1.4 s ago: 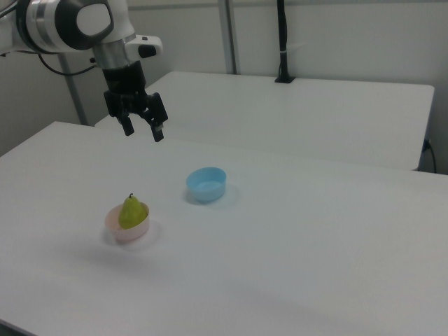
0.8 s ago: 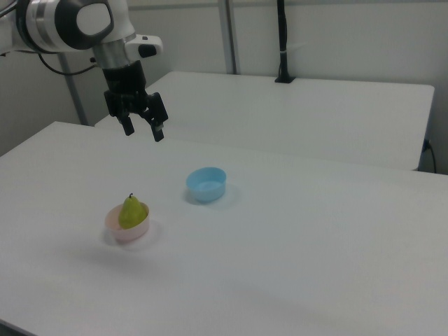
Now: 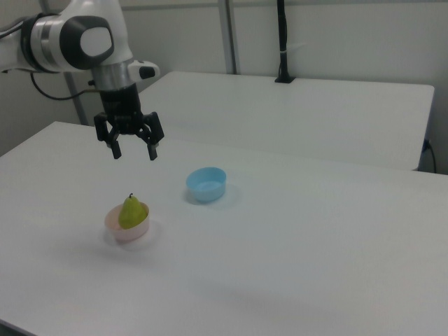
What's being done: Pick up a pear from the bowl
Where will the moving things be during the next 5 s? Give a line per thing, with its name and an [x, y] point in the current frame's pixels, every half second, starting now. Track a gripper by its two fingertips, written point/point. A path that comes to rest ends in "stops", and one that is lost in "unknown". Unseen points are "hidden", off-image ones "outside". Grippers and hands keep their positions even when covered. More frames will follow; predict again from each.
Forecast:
green pear: [132, 213] [132, 213] [132, 213] [132, 213] [132, 212] [132, 212] [128, 198] [146, 199] [187, 217] [219, 232] [223, 240]
gripper: [153, 159]/[120, 158] [144, 185]/[112, 185] [143, 203]/[114, 203] [142, 214]/[115, 213] [142, 218]/[119, 217] [140, 217]/[121, 216] [133, 202]/[113, 201] [154, 194]/[134, 193] [205, 213]/[184, 210] [233, 242]/[211, 238] [242, 237]/[210, 232]

